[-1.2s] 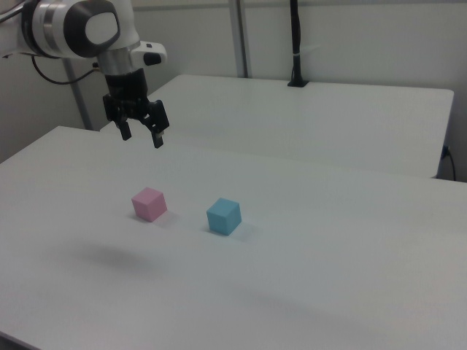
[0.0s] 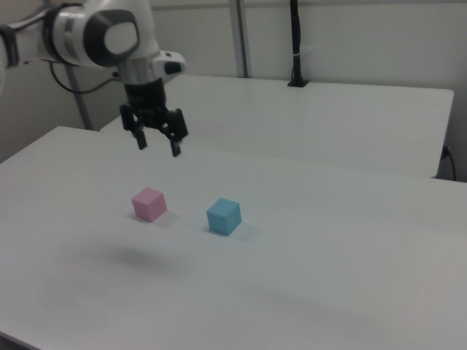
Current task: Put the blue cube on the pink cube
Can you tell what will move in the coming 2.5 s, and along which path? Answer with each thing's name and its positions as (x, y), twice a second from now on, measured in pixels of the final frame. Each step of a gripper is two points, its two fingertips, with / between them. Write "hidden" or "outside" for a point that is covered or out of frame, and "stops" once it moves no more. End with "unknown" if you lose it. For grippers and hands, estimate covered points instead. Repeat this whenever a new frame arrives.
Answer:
blue cube: (224, 217) (224, 217) (224, 217) (220, 213) (195, 203) (156, 190)
gripper: (178, 156)/(147, 150) (219, 191)/(190, 183) (240, 220)/(214, 212) (235, 221)/(218, 215) (190, 190)/(174, 187) (150, 184)/(136, 181)

